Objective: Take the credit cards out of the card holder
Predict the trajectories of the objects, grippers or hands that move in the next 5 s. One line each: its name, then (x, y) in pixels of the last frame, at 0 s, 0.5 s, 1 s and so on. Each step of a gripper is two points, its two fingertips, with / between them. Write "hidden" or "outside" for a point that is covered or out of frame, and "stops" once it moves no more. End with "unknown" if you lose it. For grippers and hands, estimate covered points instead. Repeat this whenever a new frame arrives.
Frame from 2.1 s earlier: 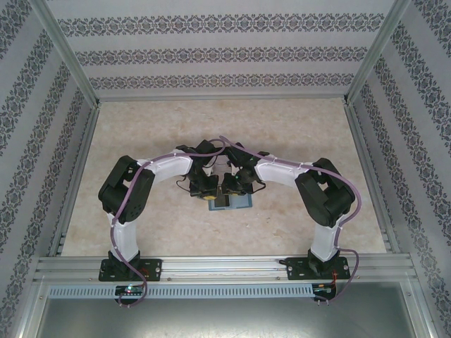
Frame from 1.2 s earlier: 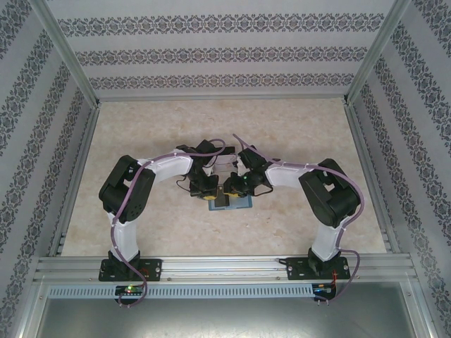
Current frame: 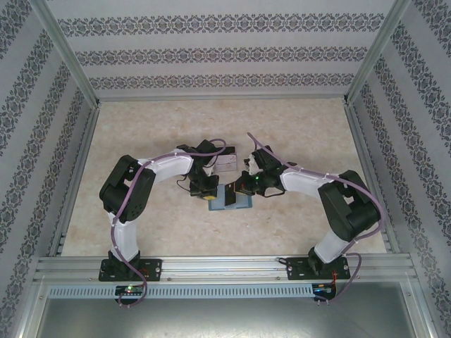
black credit card: (230, 194) (237, 187) (236, 173) (232, 160) (228, 155) (224, 151) stops
robot's left gripper: (213, 199)/(213, 199) (208, 196)/(210, 196) (196, 187)/(200, 187) (184, 190)/(189, 189) (182, 191)/(187, 189) (181, 192)/(186, 191) (181, 192)/(186, 191) (171, 187)/(189, 182) (149, 169)/(173, 168) (130, 161)/(155, 160) (129, 163)/(153, 162)
robot's right gripper: (235, 190)/(235, 190) (241, 185)/(242, 185) (240, 168)/(240, 168) (234, 154)/(234, 154) (226, 145)/(226, 144) (224, 149)/(224, 149) (223, 146)/(223, 142) (233, 152)/(238, 132) (268, 160)/(287, 146) (290, 158)/(314, 157) (291, 153)/(315, 153)

